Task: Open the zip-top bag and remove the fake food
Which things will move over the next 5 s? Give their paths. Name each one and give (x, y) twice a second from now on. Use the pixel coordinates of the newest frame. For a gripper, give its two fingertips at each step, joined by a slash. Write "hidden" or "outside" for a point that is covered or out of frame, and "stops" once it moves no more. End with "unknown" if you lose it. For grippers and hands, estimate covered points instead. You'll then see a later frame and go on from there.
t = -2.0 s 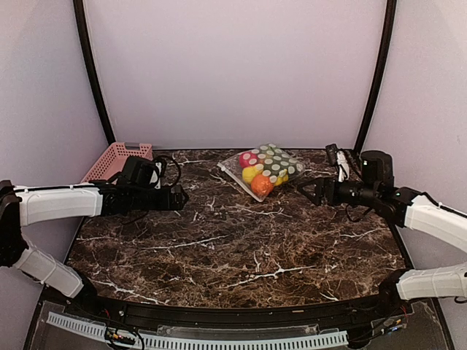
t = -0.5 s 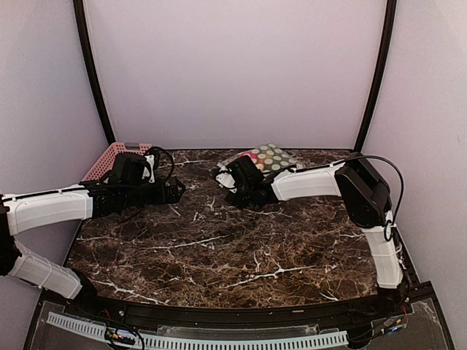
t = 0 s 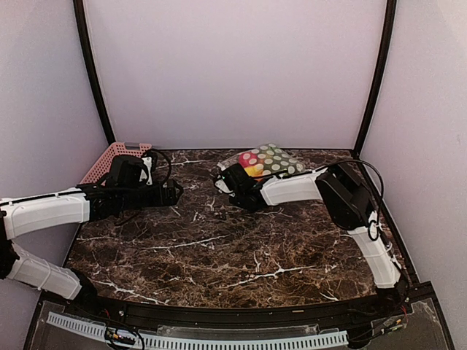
clear polka-dot zip-top bag: (261, 171) (261, 171) (255, 183) (246, 199) (249, 217) (250, 228) stops
yellow toy pear: (252, 173) (253, 172) (249, 181) (243, 194) (247, 214) (248, 226) stops
red toy apple: (247, 160) (248, 160) (237, 176) (224, 195) (225, 216) (224, 230) (225, 228) (222, 230) stops
toy orange: hidden hidden hidden (270, 201) (276, 212) (278, 223) (279, 224) (278, 227) (278, 228) (278, 226) (277, 224)
yellow toy bananas: (275, 172) (275, 172) (267, 193) (256, 219) (260, 237) (261, 249) stops
green toy vegetable: (269, 153) (269, 153) (249, 182) (226, 215) (226, 237) (226, 251) (225, 249) (222, 250) stops
robot's left gripper: (157, 192)/(182, 190) (156, 192)/(181, 190) (153, 185)/(178, 183) (159, 177)/(179, 183) (179, 184)/(190, 201) (196, 193)/(206, 218) (209, 199)/(212, 212) (208, 201)/(208, 201) (209, 202)/(209, 202) (209, 201)/(209, 201) (208, 198)/(208, 198)
robot's right gripper: (240, 194)/(247, 181) (248, 185)/(249, 184) (251, 166)/(251, 165) (259, 166)/(260, 166) (266, 190)/(266, 189) (267, 198)/(267, 197) (269, 202)/(269, 201) (265, 205)/(268, 190) (225, 206)/(228, 182) (209, 205)/(214, 188) (213, 198)/(214, 195)

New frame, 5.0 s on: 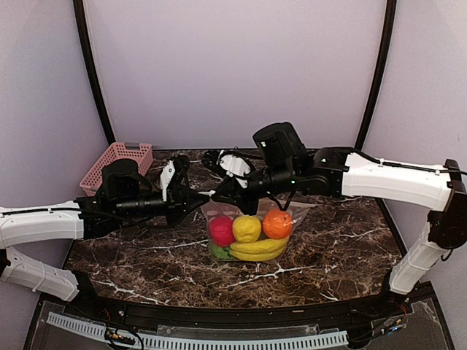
clear polka-dot zip-top bag: (253, 230) (249, 227) (235, 221) (227, 217) (230, 219) (233, 221) (237, 224) (237, 224) (237, 223) (252, 206) (263, 197)
yellow toy pear: (247, 228) (243, 228) (230, 222) (222, 216) (223, 218) (226, 221) (229, 226) (229, 226) (229, 226) (245, 211) (256, 200)
red toy apple: (222, 230) (218, 226) (209, 220) (203, 214) (203, 215) (203, 216) (206, 218) (206, 218) (206, 218) (228, 199) (247, 185)
toy orange: (277, 224) (273, 228) (261, 225) (251, 220) (252, 222) (255, 225) (258, 231) (258, 231) (259, 231) (268, 223) (273, 217)
yellow toy bananas: (258, 249) (253, 250) (242, 247) (234, 241) (233, 243) (233, 245) (234, 248) (234, 248) (234, 248) (247, 231) (263, 217)
green toy vegetable: (222, 251) (217, 247) (207, 241) (202, 234) (201, 234) (200, 234) (200, 235) (200, 235) (200, 234) (204, 230) hidden
robot's left gripper: (208, 197)/(208, 198) (205, 193)/(206, 193) (194, 184)/(194, 184) (186, 178)/(186, 178) (186, 178)/(186, 178) (196, 183)/(196, 183) (201, 191)/(201, 191) (201, 191)/(201, 191) (201, 189)/(201, 189) (227, 168)/(228, 168) (249, 170)/(249, 170)
robot's right gripper: (213, 198)/(214, 195) (230, 198)/(231, 195) (255, 200)/(256, 197) (273, 203)/(274, 201) (281, 209)/(283, 205) (262, 198)/(270, 180) (242, 203)/(246, 190) (244, 204)/(246, 198) (245, 204)/(245, 203) (263, 181)/(264, 181) (270, 183)/(270, 183)

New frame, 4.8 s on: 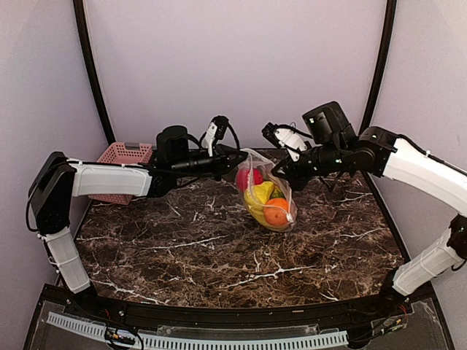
clear polka-dot zip-top bag: (266, 191) (259, 205) (254, 216) (254, 221) (257, 223) (258, 224) (259, 225) (258, 224) (259, 220) stops
yellow toy pear: (260, 194) (250, 207) (243, 218) (238, 226) (237, 228) (238, 229) (239, 231) (237, 227) (234, 219) (227, 207) (164, 157)
red toy apple: (248, 179) (245, 191) (240, 202) (235, 209) (235, 210) (237, 208) (237, 209) (236, 210) (238, 214) (242, 221) (242, 221)
toy orange: (277, 211) (267, 223) (258, 232) (254, 238) (255, 241) (258, 242) (260, 242) (259, 240) stops
yellow toy bananas: (261, 211) (265, 225) (265, 233) (264, 236) (265, 237) (268, 236) (271, 236) stops
robot's left gripper: (247, 156)/(247, 156) (228, 179)/(231, 181) (195, 187)/(205, 196) (220, 227)/(229, 242) (230, 222)/(239, 237) (234, 221)/(245, 239) (237, 224)/(246, 241) (232, 219)/(240, 235) (226, 220)/(235, 236) (218, 201)/(228, 217) (154, 157)/(168, 158)
robot's right gripper: (273, 173)/(273, 172) (257, 190)/(258, 190) (242, 204)/(242, 203) (236, 215)/(236, 214) (233, 215)/(233, 215) (235, 218)/(236, 218) (240, 220)/(240, 220) (236, 220)/(237, 220) (245, 199)/(245, 199) (246, 206)/(246, 206) (247, 206)/(248, 206)

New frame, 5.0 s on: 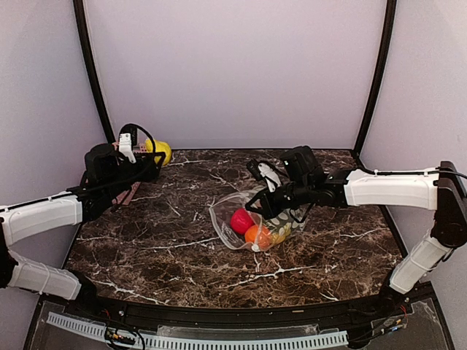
yellow toy pear: (158, 152) (127, 147) (126, 154) (122, 162) stops
robot's left gripper: (150, 155)/(163, 154) (118, 150)/(129, 143) (121, 156)/(132, 150) (116, 163)/(127, 159) (110, 162)/(127, 157) (104, 154)/(124, 148) (95, 145)/(119, 137) (129, 161)/(154, 157) (169, 189)/(190, 204) (215, 213)/(230, 239) (235, 210)/(245, 230)

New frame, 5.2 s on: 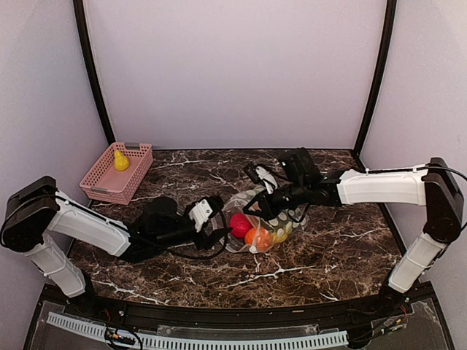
red toy apple: (241, 225) (239, 224) (238, 222) (240, 223) (242, 222) (236, 217) (217, 215) (170, 180) (126, 147) (131, 148) (133, 155)
robot's left gripper: (221, 210)/(232, 229) (231, 220)/(238, 235) (234, 210)/(244, 225) (235, 212)/(249, 232) (238, 214)/(249, 229) (230, 208)/(241, 223) (215, 217)/(227, 232) (163, 170)/(178, 173) (117, 153)/(130, 147) (123, 153)/(135, 147) (124, 157)/(137, 152)

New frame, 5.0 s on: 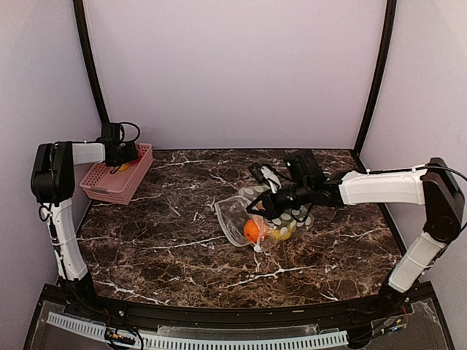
clear polka-dot zip-top bag: (264, 219) (264, 219) (264, 219) (263, 218) (257, 219) (252, 220) (255, 221) (258, 222) (260, 222) (259, 221) (258, 219)
red toy apple: (133, 155) (135, 161) (134, 165) (129, 174) (130, 171) stops
toy orange: (256, 230) (256, 230) (256, 230) (254, 230) (247, 234) (240, 233) (240, 234) (240, 234) (244, 233) (236, 227) (219, 225)
yellow toy bananas: (277, 230) (277, 230) (277, 230) (275, 230) (266, 231) (259, 232) (262, 233) (263, 233) (264, 233) (263, 232) (260, 230)
robot's left gripper: (125, 158)/(137, 153) (124, 157)/(140, 152) (124, 152)/(141, 146) (139, 142)/(157, 139) (171, 172)/(189, 182) (205, 212)/(218, 231) (225, 223)/(236, 241) (237, 225)/(250, 247) (236, 228)/(248, 246) (228, 220)/(241, 237) (200, 208)/(214, 222)
robot's right gripper: (248, 210)/(249, 209) (247, 209)/(248, 209) (247, 209)/(248, 209) (246, 208)/(246, 208) (236, 205)/(236, 205) (235, 209)/(235, 209) (235, 212)/(236, 212) (235, 215)/(235, 215) (238, 217)/(238, 217) (241, 213)/(241, 213) (245, 210)/(246, 210)

